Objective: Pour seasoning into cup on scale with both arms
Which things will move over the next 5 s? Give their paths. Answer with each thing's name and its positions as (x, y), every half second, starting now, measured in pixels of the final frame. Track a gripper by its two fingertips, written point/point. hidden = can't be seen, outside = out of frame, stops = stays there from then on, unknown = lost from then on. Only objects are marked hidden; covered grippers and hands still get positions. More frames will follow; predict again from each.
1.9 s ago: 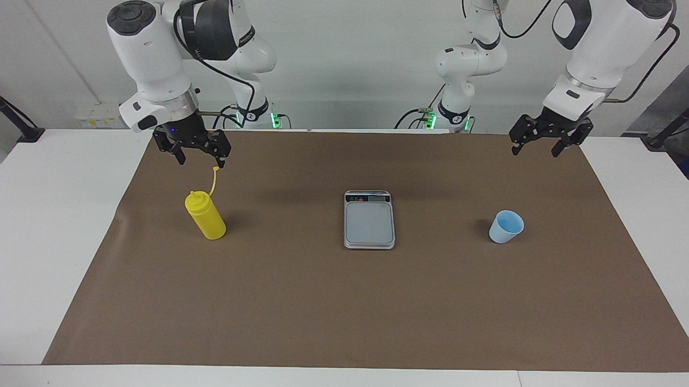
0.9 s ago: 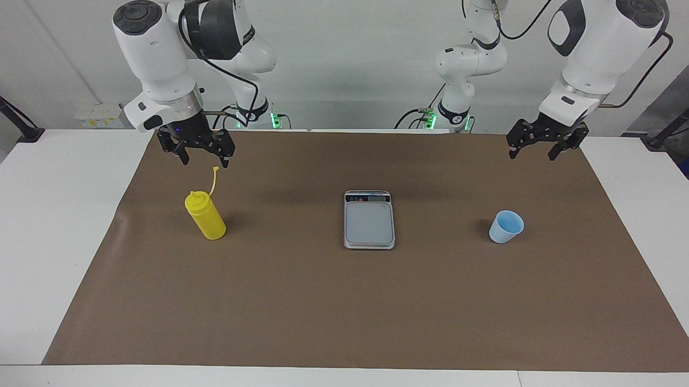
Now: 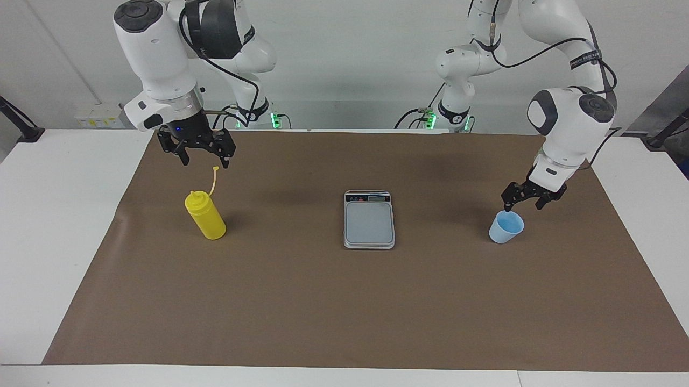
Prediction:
blue plastic cup: (506, 227) (506, 227) (505, 226) (501, 219) (454, 210) (394, 211) (372, 213) stops
robot's left gripper: (508, 214)/(537, 211) (505, 222)/(532, 218) (511, 223)/(517, 222) (522, 221)/(523, 221) (466, 212)/(467, 212) (398, 207)/(399, 207) (384, 215)/(385, 214) (381, 215)/(384, 215) (383, 218)/(409, 214) (443, 203)/(475, 200) (492, 172)/(527, 173)
robot's right gripper: (188, 163)/(225, 165) (188, 163)/(225, 165) (186, 163)/(222, 166) (185, 163)/(221, 166) (185, 163)/(221, 166) (185, 163)/(221, 166) (185, 163)/(221, 166) (185, 163)/(221, 166) (184, 162)/(220, 166) (165, 162)/(198, 171) (147, 192)/(168, 210)

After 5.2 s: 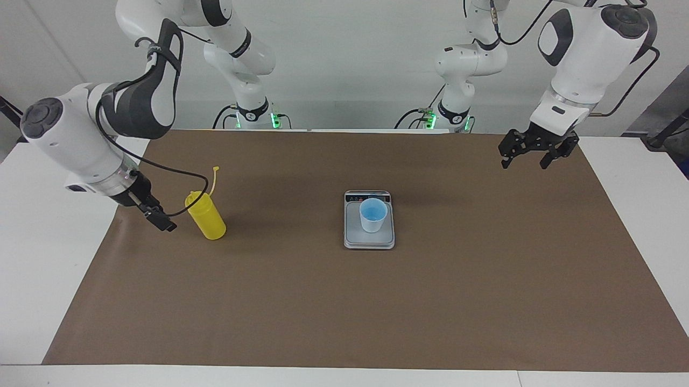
yellow squeeze bottle: (206, 215) (206, 215) (206, 215) (206, 215) (207, 214) (223, 219) (264, 219) (292, 219) (305, 221) (313, 223) (313, 227)
robot's left gripper: (507, 165)/(543, 165) (510, 161)/(546, 161) (515, 154)/(551, 154) (514, 154)/(550, 153) (513, 154)/(549, 154) (512, 153)/(548, 154) (513, 153)/(549, 154) (514, 153)/(550, 153) stops
robot's right gripper: (156, 206)/(172, 228) (171, 213)/(178, 237) (193, 213)/(197, 237) (206, 207)/(207, 232) (210, 211)/(211, 227) (224, 218)/(225, 233) (262, 217)/(265, 233) (286, 210)/(293, 226) (303, 214)/(311, 229) (306, 215)/(314, 231) (309, 220)/(315, 236)

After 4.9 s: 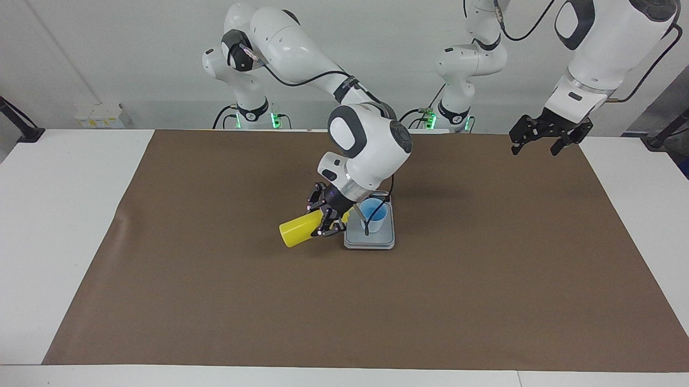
yellow squeeze bottle: (312, 226) (318, 231) (322, 236) (322, 238) (320, 234) (321, 225) (328, 220) (326, 221) (290, 211) (248, 203) (230, 203)
robot's right gripper: (306, 218)/(313, 234) (312, 225)/(319, 241) (312, 232)/(319, 247) (316, 234)/(323, 249) (310, 229)/(317, 244) (313, 220)/(322, 235) (321, 217)/(330, 232) (320, 216)/(328, 231) (290, 203)/(293, 220) (249, 199)/(246, 218) (228, 200)/(223, 217)

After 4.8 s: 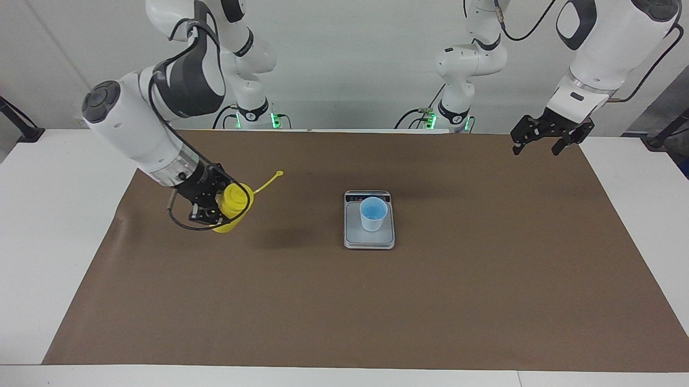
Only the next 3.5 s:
robot's right gripper: (232, 203)/(227, 221) (234, 195)/(228, 211) (244, 199)/(239, 214) (246, 197)/(238, 218) (234, 193)/(226, 218) (201, 184)/(201, 206) (202, 177)/(222, 191) (214, 159)/(247, 165)

